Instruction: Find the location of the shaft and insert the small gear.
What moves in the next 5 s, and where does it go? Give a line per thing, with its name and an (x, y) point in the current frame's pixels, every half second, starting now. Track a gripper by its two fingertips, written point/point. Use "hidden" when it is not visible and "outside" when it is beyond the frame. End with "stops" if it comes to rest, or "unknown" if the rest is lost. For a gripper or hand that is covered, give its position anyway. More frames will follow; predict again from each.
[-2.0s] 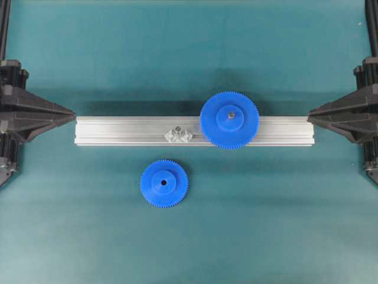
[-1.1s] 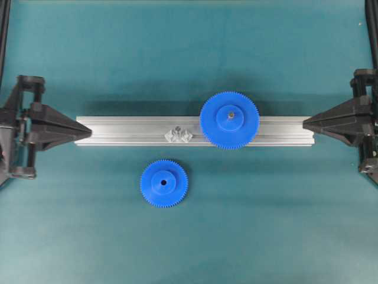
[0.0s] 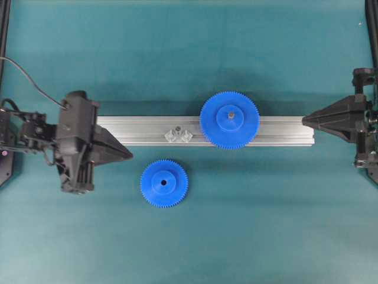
robot's left gripper: (129, 155)/(128, 158) (148, 168)/(148, 170) (155, 171)/(155, 173) (160, 173)/(160, 176) (162, 179)/(162, 181) (166, 180)/(166, 182) (166, 180)/(166, 183) (167, 177)/(165, 187) (168, 163)/(164, 201) (170, 165)/(166, 202) (170, 166)/(166, 203)

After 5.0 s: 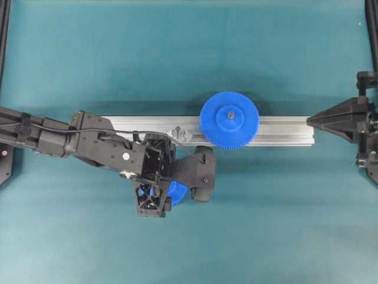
small blue gear: (164, 183) (164, 183) (164, 183) (160, 182) (164, 174) (167, 160) (174, 150) (179, 141) (179, 134) stops
robot's left gripper: (170, 166)/(166, 203) (168, 167)/(165, 200) (167, 171)/(164, 197) (168, 170)/(164, 196) (169, 160)/(165, 188) (174, 143)/(169, 172) (180, 133)/(174, 163) (185, 123)/(180, 152) (185, 115)/(180, 144) (186, 118)/(181, 146) (186, 120)/(182, 148)

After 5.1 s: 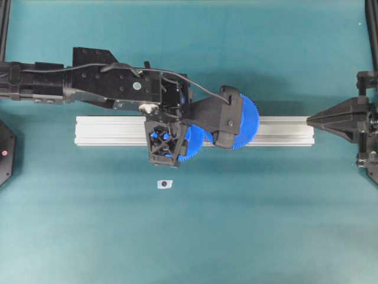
robot's left gripper: (185, 121)/(181, 148) (184, 122)/(180, 150) (186, 119)/(182, 147) (181, 117)/(177, 144) (175, 116)/(171, 142) (177, 111)/(174, 138) (182, 111)/(177, 138) (181, 113)/(176, 140) (176, 111)/(172, 138) (180, 111)/(176, 138) (181, 110)/(176, 141)

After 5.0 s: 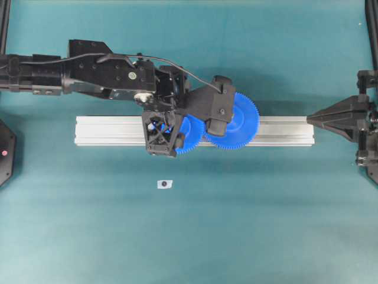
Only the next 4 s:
robot's left gripper: (181, 110)/(176, 140) (186, 105)/(182, 141) (188, 104)/(184, 141) (187, 104)/(182, 141) (184, 105)/(180, 142) (182, 102)/(179, 140) stops

